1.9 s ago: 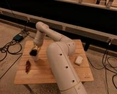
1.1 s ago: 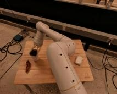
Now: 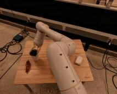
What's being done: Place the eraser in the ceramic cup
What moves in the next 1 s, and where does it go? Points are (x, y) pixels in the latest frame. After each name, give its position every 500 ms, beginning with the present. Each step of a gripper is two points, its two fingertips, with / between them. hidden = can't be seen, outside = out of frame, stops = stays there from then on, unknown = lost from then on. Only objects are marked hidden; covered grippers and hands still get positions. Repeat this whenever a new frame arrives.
robot's right gripper: (34, 55)/(36, 56) (30, 54)/(40, 56) (29, 54)/(41, 56)

